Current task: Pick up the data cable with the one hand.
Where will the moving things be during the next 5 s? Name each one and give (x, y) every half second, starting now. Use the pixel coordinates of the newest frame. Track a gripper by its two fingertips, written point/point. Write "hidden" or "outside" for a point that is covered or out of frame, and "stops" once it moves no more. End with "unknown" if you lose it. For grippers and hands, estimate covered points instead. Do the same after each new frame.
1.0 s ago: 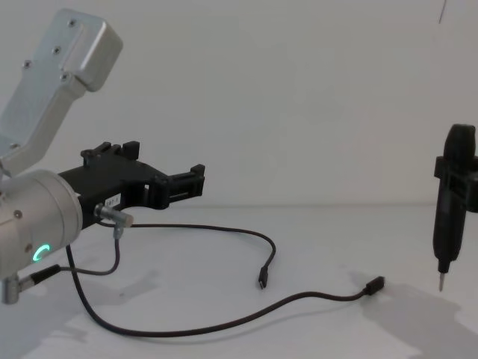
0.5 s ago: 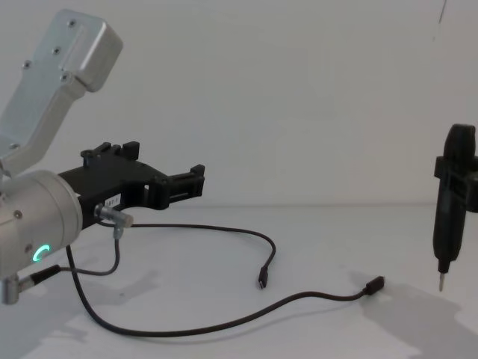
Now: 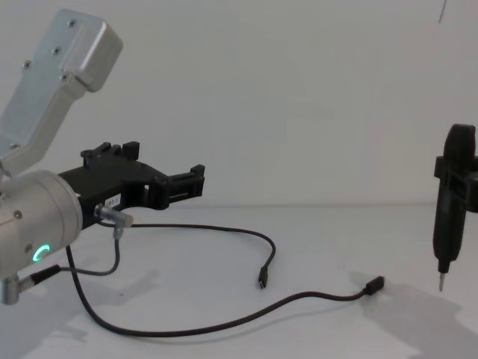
black test pen: (452, 202) (452, 202) (452, 202) (452, 202) (452, 202) (452, 202) (452, 202) (452, 202) (452, 202) (452, 202) (450, 176)
left gripper: (134, 151)/(199, 179) (138, 153)/(203, 182) (167, 170)/(226, 205) (208, 206)/(262, 247) (240, 234)/(291, 274) (268, 257)/(318, 296) (293, 277)/(340, 314) (302, 285)/(345, 318) (312, 293)/(342, 316) (323, 303)/(332, 311) (322, 297)/(327, 303)
right gripper: (438, 168)/(453, 174) (438, 168)/(453, 174) (438, 168)/(453, 174) (438, 168)/(453, 174) (438, 168)/(453, 174) (438, 168)/(453, 174) (438, 168)/(453, 174) (438, 168)/(453, 174) (438, 168)/(453, 174) (438, 168)/(453, 174) (439, 142)/(453, 147)

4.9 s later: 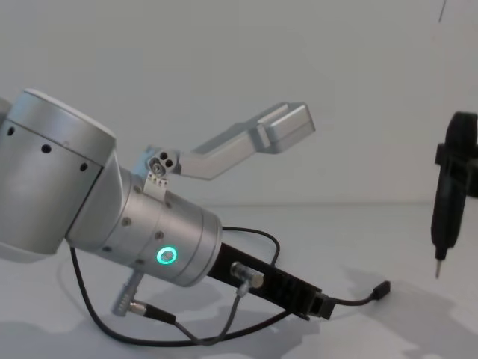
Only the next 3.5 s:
black data cable: (208, 291) (201, 279) (199, 272) stops
black test pen: (451, 189) (447, 124) (441, 99) (434, 111) (422, 124) (411, 138) (407, 144) (404, 150)
left gripper: (324, 302)/(329, 309) (314, 276)/(318, 282) (307, 260)/(312, 266) (305, 256)/(310, 263) stops
right gripper: (439, 155)/(454, 161) (437, 89)/(451, 93) (433, 63)/(447, 67) (426, 75)/(440, 79) (415, 90)/(427, 94) (404, 104)/(416, 109) (401, 110)/(413, 116) (397, 116)/(409, 123)

